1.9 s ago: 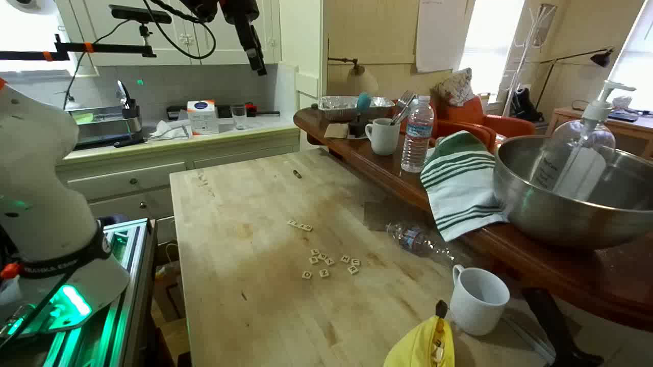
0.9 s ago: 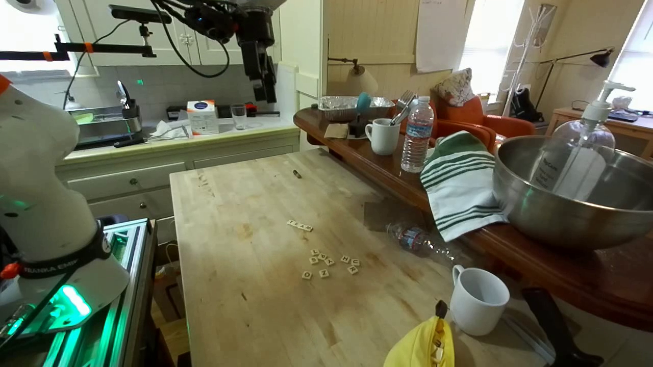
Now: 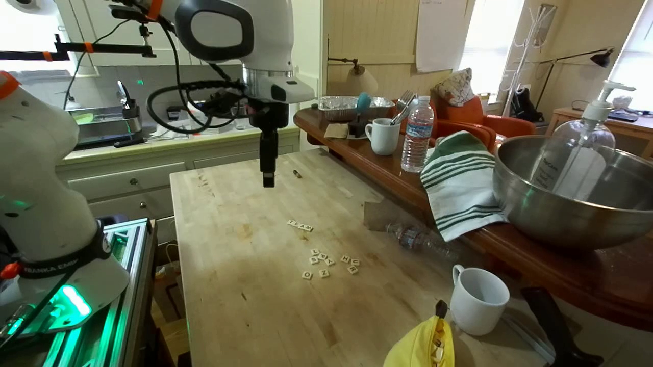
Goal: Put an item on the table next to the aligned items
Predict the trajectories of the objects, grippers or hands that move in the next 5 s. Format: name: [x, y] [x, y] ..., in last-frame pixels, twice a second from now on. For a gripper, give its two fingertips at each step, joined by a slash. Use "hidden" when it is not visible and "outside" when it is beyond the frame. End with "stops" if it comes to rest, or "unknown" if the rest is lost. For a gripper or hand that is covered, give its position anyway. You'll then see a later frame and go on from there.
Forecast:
gripper: [270, 186]/[271, 169] [270, 197]/[266, 176] [273, 204]/[268, 185] [291, 227]/[279, 208] [294, 240]/[283, 219] [304, 238]/[292, 218] [309, 247]/[303, 235] [311, 250]/[311, 250] [311, 256]/[311, 256] stops

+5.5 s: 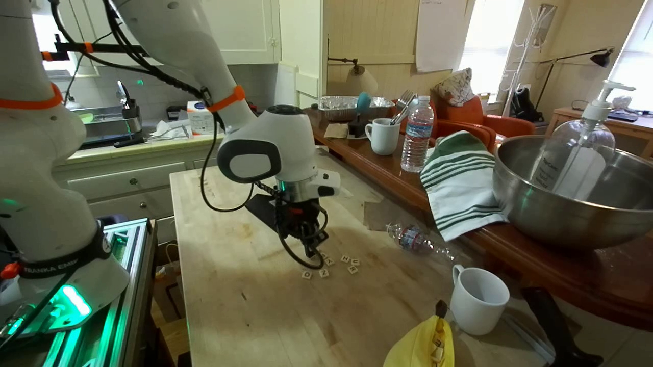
cream letter tile: [313, 259] [306, 255] [301, 249] [300, 246] [300, 246] [300, 246] [300, 246] [301, 246] [305, 245] [310, 244] [312, 242]
gripper: [311, 255]/[311, 255] [305, 254]/[305, 253] [303, 249]/[303, 249] [299, 239]/[299, 239] [299, 236]/[299, 236] [305, 237]/[304, 237] [302, 246]/[302, 246] [300, 247]/[300, 246] [304, 245]/[304, 245] [313, 248]/[313, 248] [315, 244]/[315, 244]

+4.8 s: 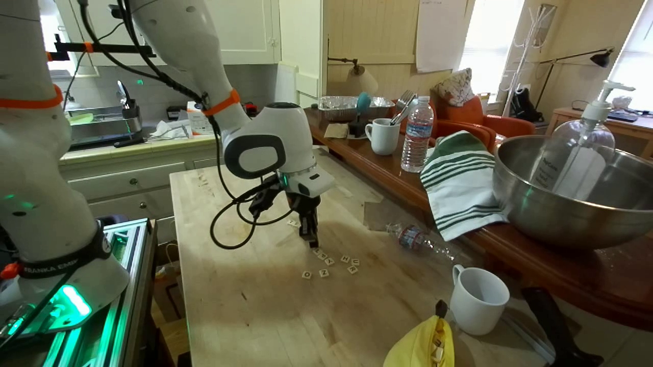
gripper: [315, 246]/[315, 246] [313, 241]/[314, 241] [316, 237]/[316, 237] [319, 226]/[319, 226] [318, 224]/[318, 224] [319, 232]/[318, 231] [318, 238]/[317, 238] [318, 239]/[318, 239] [319, 239]/[319, 239] [318, 237]/[318, 237] [318, 234]/[317, 234]

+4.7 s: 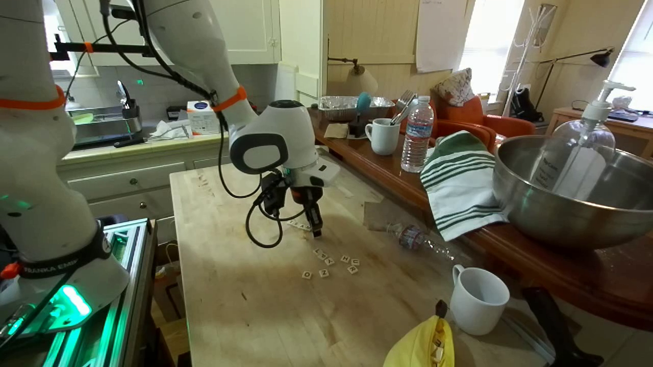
gripper: [318, 235]/[318, 235] [317, 234]/[317, 233] [316, 231]/[316, 231] [316, 231]/[316, 231] [315, 230]/[315, 230] [315, 231]/[315, 230] [315, 230]/[315, 230] [314, 228]/[314, 228] [315, 225]/[315, 224] [311, 215]/[311, 214] [307, 207]/[307, 207]

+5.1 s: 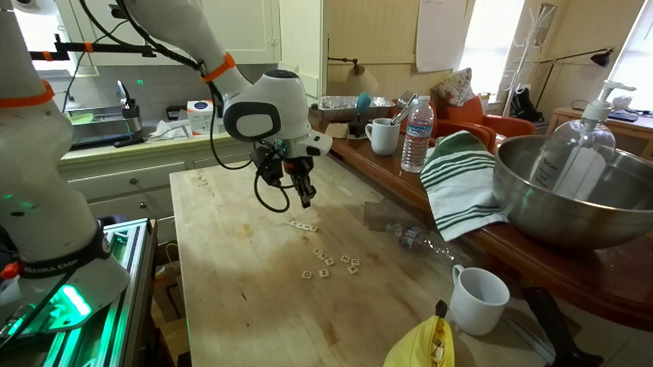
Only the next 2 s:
gripper: [307, 206]/[307, 206] [306, 207]/[298, 203] [310, 210]/[287, 201] [310, 207]/[283, 198] [309, 207]/[282, 199]

